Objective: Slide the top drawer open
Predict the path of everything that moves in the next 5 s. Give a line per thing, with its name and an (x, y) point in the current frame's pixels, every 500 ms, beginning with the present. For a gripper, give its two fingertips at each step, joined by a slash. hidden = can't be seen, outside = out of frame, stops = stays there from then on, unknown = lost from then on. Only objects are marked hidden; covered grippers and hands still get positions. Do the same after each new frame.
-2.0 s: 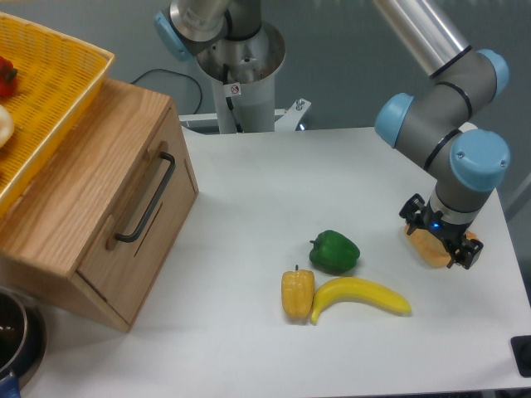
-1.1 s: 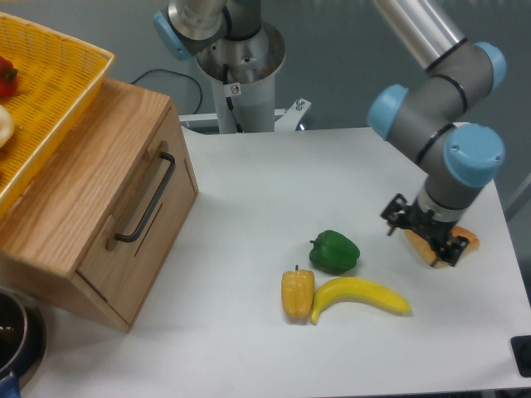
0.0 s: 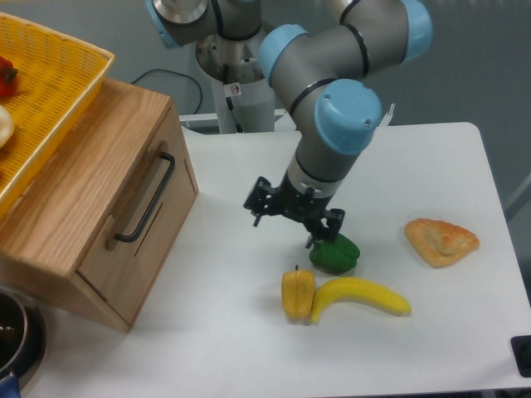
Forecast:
wooden top drawer with black handle: (80, 188) (80, 188) (80, 188) (80, 188) (80, 188) (80, 188) (80, 188) (82, 189) (85, 190) (91, 192) (101, 195)
gripper: (306, 243)/(258, 224) (262, 233)/(214, 215) (232, 216)/(183, 196) (213, 213)/(163, 192) (204, 213)/(154, 192) (197, 214)/(147, 193) (194, 215)/(145, 195) (195, 220)/(147, 200) (201, 223)/(152, 203) (209, 226)/(160, 206) (220, 230)/(171, 212)

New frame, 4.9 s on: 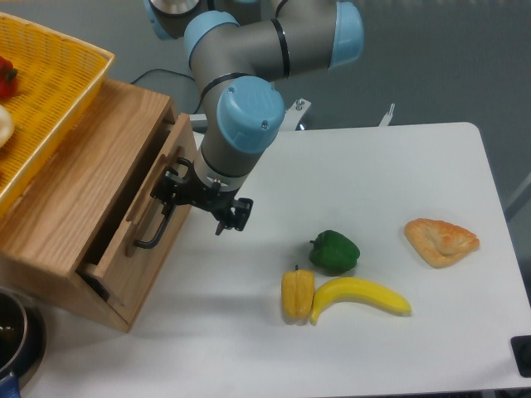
wooden top drawer with black handle: (98, 194) (114, 199) (128, 204) (142, 209) (158, 214) (172, 219) (180, 222) stops
gripper: (216, 230)/(167, 211) (234, 234)/(185, 217) (253, 233)/(204, 216) (265, 236)/(216, 218) (284, 239)/(234, 221) (298, 242)/(248, 225) (312, 241)/(263, 225) (310, 237)/(260, 221) (310, 229)/(258, 213) (343, 231)/(288, 217) (393, 246)/(339, 230)

